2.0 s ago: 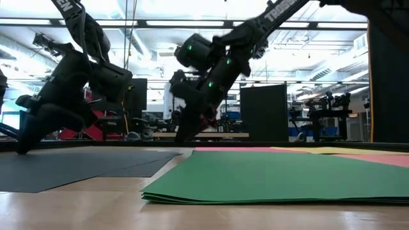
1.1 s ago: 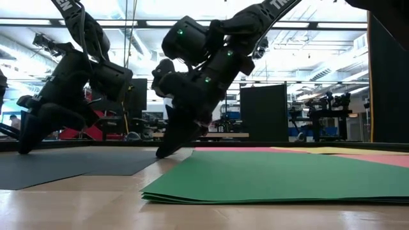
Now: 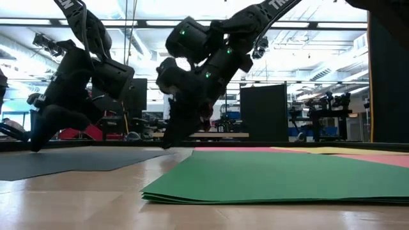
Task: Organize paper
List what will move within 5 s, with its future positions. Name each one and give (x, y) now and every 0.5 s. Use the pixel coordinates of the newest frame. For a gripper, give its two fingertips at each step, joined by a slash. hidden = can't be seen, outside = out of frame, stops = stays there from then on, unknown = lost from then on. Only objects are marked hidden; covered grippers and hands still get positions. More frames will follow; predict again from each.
robot's left gripper: (33, 151)/(33, 151) (24, 139)/(24, 139) (18, 153)/(18, 153) (19, 155)/(19, 155) (18, 156)/(18, 156) (23, 146)/(23, 146) (62, 124)/(62, 124) outside (26, 164)/(26, 164) (114, 92)/(114, 92) (139, 133)/(139, 133)
robot's right gripper: (164, 148)/(164, 148) (173, 148)/(173, 148) (182, 146)/(182, 146) (176, 166)/(176, 166) (174, 160)/(174, 160) (176, 152)/(176, 152) (173, 132)/(173, 132) (170, 117)/(170, 117) (170, 122)/(170, 122) (116, 91)/(116, 91) (42, 130)/(42, 130)

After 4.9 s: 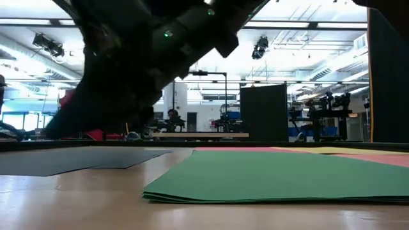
black paper sheet: (59, 161) (59, 161) (59, 161) (61, 161) (71, 161) (83, 160) (86, 160) (88, 160) stops
black paper sheet: (73, 159) (73, 159) (73, 159) (75, 159) (83, 159) (89, 158) stops
robot's left gripper: (139, 124)/(139, 124) (137, 155)/(137, 155) (144, 145)/(144, 145) (139, 153)/(139, 153) (135, 154)/(135, 154) (134, 154)/(134, 154) (134, 155)/(134, 155) (133, 155)/(133, 155) (131, 155)/(131, 155) (130, 149)/(130, 149) (127, 121)/(127, 121)
robot's right gripper: (54, 129)/(54, 129) (93, 169)/(93, 169) (65, 140)/(65, 140) (52, 158)/(52, 158) (83, 174)/(83, 174) (107, 162)/(107, 162) (93, 182)/(93, 182) (130, 185)/(130, 185) (148, 172)/(148, 172) (151, 169)/(151, 169) (144, 102)/(144, 102)

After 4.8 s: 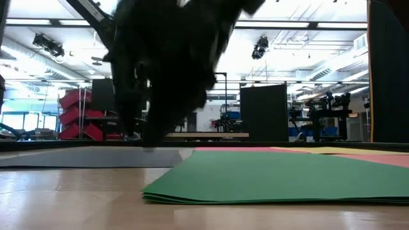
black paper sheet: (91, 158) (91, 159) (91, 159) (91, 159) (91, 159) (91, 159) (86, 159) (80, 160) (76, 160) (72, 161) (70, 161)
black paper sheet: (93, 158) (93, 158) (93, 158) (93, 158) (93, 158) (93, 158) (89, 159) (84, 160) (80, 161) (76, 161) (75, 161)
robot's left gripper: (131, 137)/(131, 137) (96, 117)/(96, 117) (59, 136)/(59, 136) (44, 153)/(44, 153) (45, 154)/(45, 154) (48, 155)/(48, 155) (53, 155)/(53, 155) (82, 149)/(82, 149) (72, 149)/(72, 149) (86, 120)/(86, 120) (119, 127)/(119, 127)
robot's right gripper: (150, 149)/(150, 149) (165, 104)/(165, 104) (186, 129)/(186, 129) (182, 135)/(182, 135) (181, 155)/(181, 155) (181, 156)/(181, 156) (181, 157)/(181, 157) (176, 153)/(176, 153) (179, 153)/(179, 153) (170, 143)/(170, 143) (86, 97)/(86, 97)

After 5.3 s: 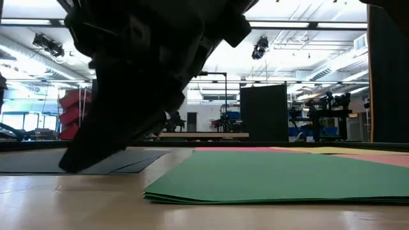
black paper sheet: (70, 161) (72, 160) (72, 160) (72, 160) (72, 160) (72, 160) (72, 160) (72, 160) (72, 160) (82, 157) (88, 157)
black paper sheet: (75, 161) (76, 160) (77, 160) (77, 160) (77, 160) (77, 160) (77, 160) (77, 160) (77, 160) (79, 160) (87, 159)
robot's left gripper: (123, 150)/(123, 150) (121, 154)/(121, 154) (124, 146)/(124, 146) (100, 108)/(100, 108) (21, 105)/(21, 105) outside outside outside outside outside outside
robot's right gripper: (71, 165)/(71, 165) (113, 173)/(113, 173) (91, 161)/(91, 161) (130, 119)/(130, 119) (153, 107)/(153, 107) (140, 83)/(140, 83) (127, 71)/(127, 71) (140, 135)/(140, 135) (156, 146)/(156, 146) (158, 149)/(158, 149) (161, 147)/(161, 147)

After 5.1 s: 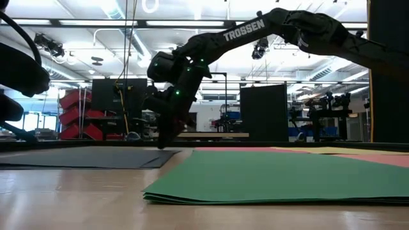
black paper sheet: (89, 159) (95, 158) stops
robot's left gripper: outside outside (77, 90)/(77, 90) (121, 116)/(121, 116) (125, 148)/(125, 148) (115, 152)/(115, 152) (105, 152)/(105, 152) (92, 147)/(92, 147) (98, 135)/(98, 135) (71, 135)/(71, 135) (64, 144)/(64, 144)
robot's right gripper: (161, 146)/(161, 146) (152, 131)/(152, 131) (95, 93)/(95, 93) (24, 122)/(24, 122) (34, 158)/(34, 158) (57, 169)/(57, 169) (67, 168)/(67, 168) (65, 170)/(65, 170) (56, 162)/(56, 162) (134, 120)/(134, 120) (170, 135)/(170, 135)

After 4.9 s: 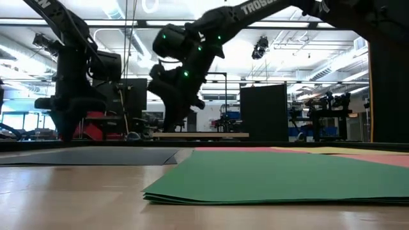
robot's left gripper: (67, 142)/(67, 142) (52, 151)/(52, 151) (53, 153)/(53, 153) (59, 152)/(59, 152) (61, 153)/(61, 153) (71, 152)/(71, 152) (73, 152)/(73, 152) (73, 152)/(73, 152) (76, 152)/(76, 152) (76, 152)/(76, 152) (81, 142)/(81, 142)
robot's right gripper: (165, 129)/(165, 129) (181, 137)/(181, 137) (185, 149)/(185, 149) (179, 144)/(179, 144) (178, 145)/(178, 145) (179, 142)/(179, 142) (189, 145)/(189, 145) (190, 158)/(190, 158) (183, 153)/(183, 153) (181, 150)/(181, 150) (190, 142)/(190, 142)

